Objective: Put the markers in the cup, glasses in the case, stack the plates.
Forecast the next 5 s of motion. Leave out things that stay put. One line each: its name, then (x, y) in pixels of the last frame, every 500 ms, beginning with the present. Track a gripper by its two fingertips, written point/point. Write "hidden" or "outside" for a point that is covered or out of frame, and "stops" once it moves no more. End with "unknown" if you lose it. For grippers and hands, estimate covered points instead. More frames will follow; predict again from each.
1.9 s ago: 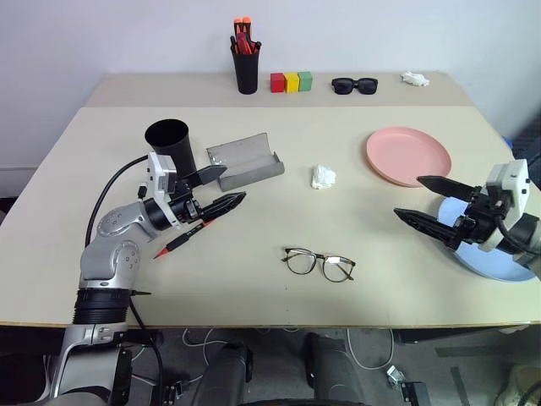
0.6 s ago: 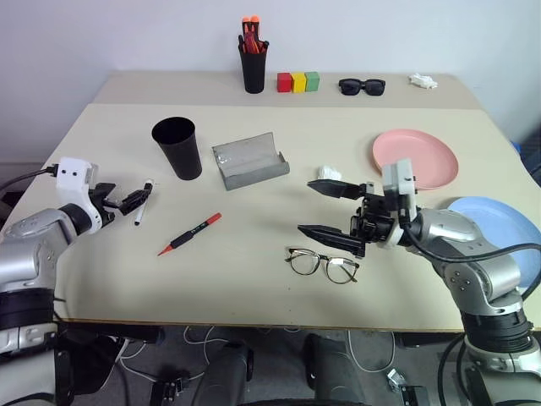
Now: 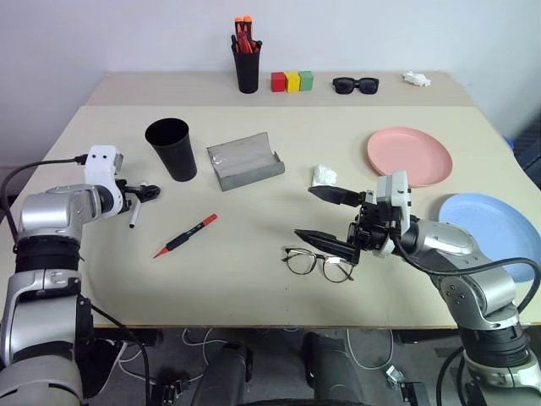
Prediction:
white marker: (138, 206) (138, 206) (115, 181) (116, 106) (137, 73) (162, 113) (181, 145) (173, 149) stops
left gripper: (128, 183)/(160, 191) (138, 191)/(146, 194) (114, 165)/(122, 165) (110, 88)/(117, 87) (125, 49)/(135, 48) (131, 64)/(156, 66) (150, 73)/(185, 81) (177, 202)/(200, 220) (172, 231)/(193, 251) (194, 237)/(200, 243) (191, 193)/(198, 199)
right gripper: (308, 189)/(294, 231) (320, 180)/(303, 222) (321, 179)/(304, 220) (321, 179)/(304, 219) (322, 177)/(304, 217) (324, 177)/(305, 217) (325, 178)/(306, 217) (325, 177)/(307, 217) (324, 206)/(313, 249) (323, 210)/(314, 255) (322, 205)/(312, 250)

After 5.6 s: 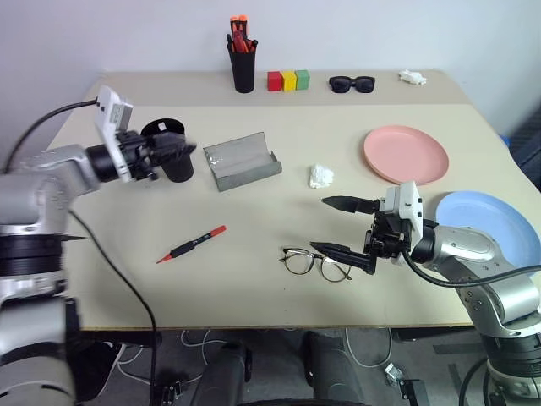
red and black marker: (192, 244) (194, 244) (194, 244) (199, 251) (177, 172) (146, 80) (159, 98) (172, 142) (169, 144) stops
blue plate: (489, 235) (491, 236) (491, 236) (491, 236) (496, 239) (500, 241) (497, 240) (497, 240) (492, 237) stops
left gripper: (188, 140)/(196, 146) (192, 221)/(203, 247) (187, 239)/(199, 266) (189, 252)/(193, 259) (172, 180)/(178, 185) (146, 96)/(154, 99) (154, 102)/(167, 104) (163, 111)/(195, 119) (246, 141)/(268, 160) (253, 169)/(268, 179) (256, 180)/(261, 184)
right gripper: (321, 200)/(309, 244) (320, 209)/(311, 253) (321, 206)/(311, 250) (322, 206)/(311, 249) (324, 194)/(312, 236) (327, 180)/(313, 220) stops

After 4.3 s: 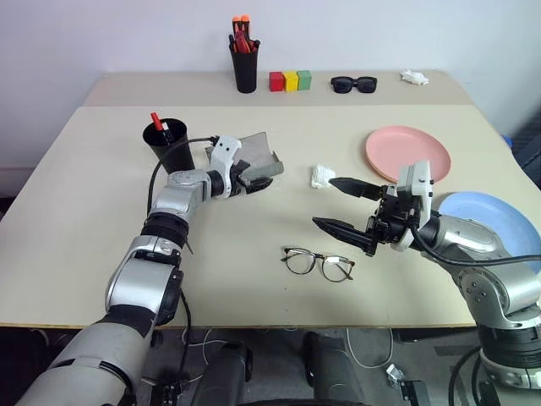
gray glasses case: (245, 163) (243, 161) (250, 179) (247, 201) (243, 214) (245, 214) (249, 213) (250, 213) (248, 213) (244, 214) (243, 214)
clear eyeglasses: (319, 263) (319, 263) (316, 263) (318, 263) (317, 263) (319, 264) (324, 260) (326, 255) (307, 229) (274, 189) (252, 190)
left gripper: (250, 165)/(272, 180) (256, 174)/(261, 178) (255, 189)/(260, 195) (253, 211)/(253, 221) (255, 200)/(253, 219) (238, 196)/(234, 232) (218, 206)/(218, 246) (209, 209)/(212, 248) (201, 212)/(205, 251) (195, 212)/(199, 251) (194, 211)/(199, 249)
right gripper: (329, 180)/(312, 219) (330, 179)/(313, 217) (331, 179)/(314, 217) (331, 180)/(314, 218) (331, 199)/(317, 241) (323, 222)/(312, 265) (321, 236)/(314, 265) (324, 248)/(321, 259) (305, 227)/(303, 233) (274, 189)/(274, 195) (249, 190)/(248, 196)

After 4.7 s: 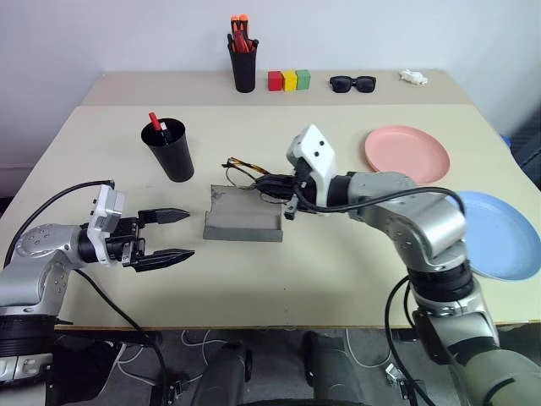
gray glasses case: (243, 214) (242, 214) (240, 215) (240, 215) (242, 215) (243, 216) (242, 219) (240, 221) (241, 226) (241, 230) (242, 232)
clear eyeglasses: (257, 179) (248, 197) (239, 215) (239, 223) (241, 223) (242, 223) (241, 224) (240, 224) hidden hidden hidden
left gripper: (190, 214)/(194, 252) (196, 208)/(203, 246) (202, 202)/(211, 241) (210, 197)/(220, 235) (205, 189)/(217, 223) (205, 181)/(218, 205) (217, 184)/(227, 199) (230, 188)/(236, 194) (235, 186)/(241, 196) (243, 171)/(250, 191) (249, 163)/(257, 191)
right gripper: (254, 180)/(254, 186) (245, 196)/(244, 202) (236, 212)/(234, 218) (237, 210)/(226, 232) (239, 172)/(220, 200) (265, 162)/(246, 190) (276, 174)/(259, 209) (287, 187)/(271, 227) (330, 195)/(317, 228) (399, 205)/(389, 224) (444, 206)/(440, 214)

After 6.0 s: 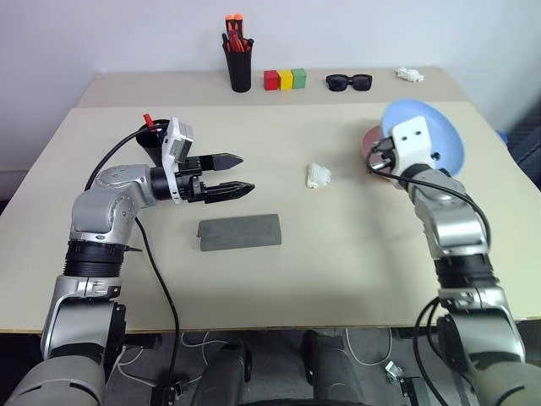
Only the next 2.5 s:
white marker: (168, 150) (168, 150) (164, 151) (161, 152) (161, 152) (154, 155)
red and black marker: (161, 145) (161, 146) (156, 147) (154, 148) (154, 148) (146, 151)
blue plate: (423, 140) (410, 141) (404, 148) (401, 149) (401, 149) (393, 146)
crumpled white tissue: (318, 176) (318, 176) (315, 176) (314, 176) hidden (415, 157)
left gripper: (243, 160)/(255, 186) (240, 155)/(253, 181) (236, 153)/(251, 178) (234, 151)/(249, 177) (233, 149)/(249, 174) (227, 149)/(243, 174)
right gripper: (401, 153)/(398, 159) (370, 150)/(354, 159) (339, 153)/(307, 165) (319, 172)/(310, 178) (420, 121)/(412, 124) (440, 106)/(388, 106)

